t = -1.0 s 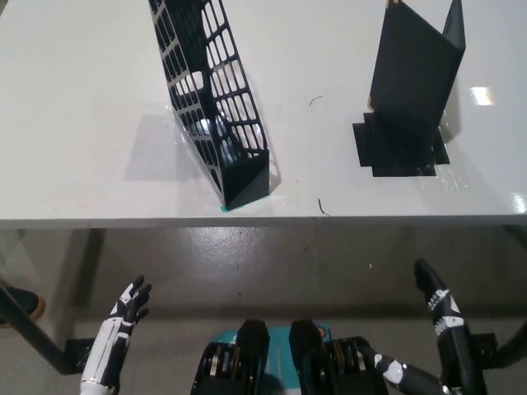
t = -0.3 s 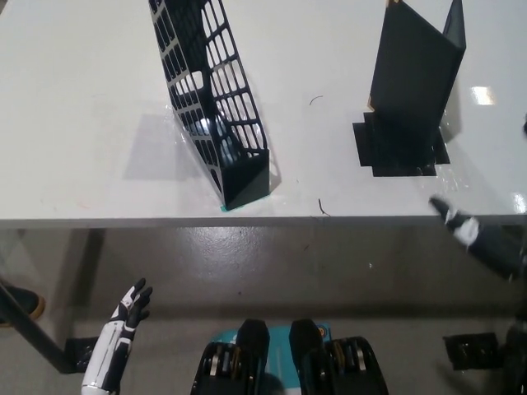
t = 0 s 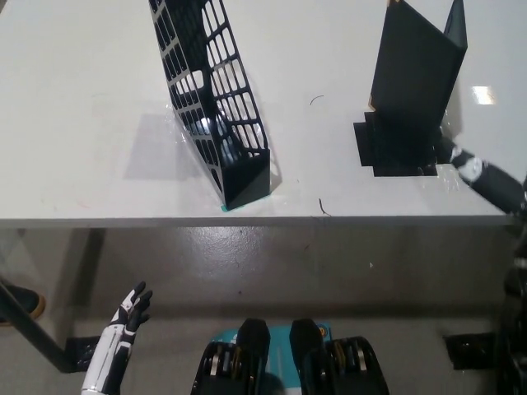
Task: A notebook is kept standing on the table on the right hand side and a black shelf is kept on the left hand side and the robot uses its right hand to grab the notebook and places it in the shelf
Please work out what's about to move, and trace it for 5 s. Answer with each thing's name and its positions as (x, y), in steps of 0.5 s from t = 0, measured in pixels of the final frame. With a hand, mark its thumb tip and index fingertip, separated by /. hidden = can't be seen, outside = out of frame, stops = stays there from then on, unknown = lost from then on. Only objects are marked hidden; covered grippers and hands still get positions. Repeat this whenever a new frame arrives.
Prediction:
black notebook: (418, 72) (418, 72) (418, 72) (424, 68) (434, 53) (436, 20) (387, 21) (296, 4) (247, 0) (241, 0) (236, 0)
left robot hand: (148, 317)/(144, 282) (148, 325)/(144, 291) (149, 327)/(145, 293) (150, 327)/(146, 294) (152, 338)/(147, 304) (152, 343)/(147, 310) (152, 344)/(148, 311) (154, 344)/(150, 311) (156, 346)/(153, 312) (157, 351)/(155, 317) (157, 354)/(156, 320)
right robot hand: (436, 138)/(525, 56) (427, 88)/(518, 5) (403, 74)/(477, 13) (408, 80)/(456, 36) (429, 48)/(467, 30) (439, 0)/(478, 0) (385, 0)/(432, 0) outside (222, 0)/(259, 0) (222, 0)/(259, 0) (207, 0)/(251, 0)

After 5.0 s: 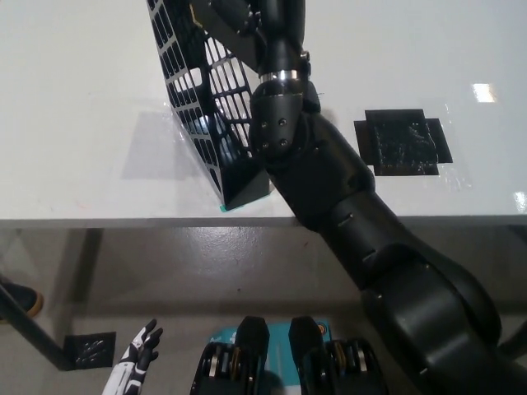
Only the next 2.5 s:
black notebook: (236, 0) (211, 35) (200, 70) (207, 72) stops
right robot hand: (207, 0)/(251, 0) (166, 2)/(221, 0) (139, 25)/(202, 0) (142, 17)/(204, 0) (226, 0)/(292, 0) (315, 88)/(396, 0)

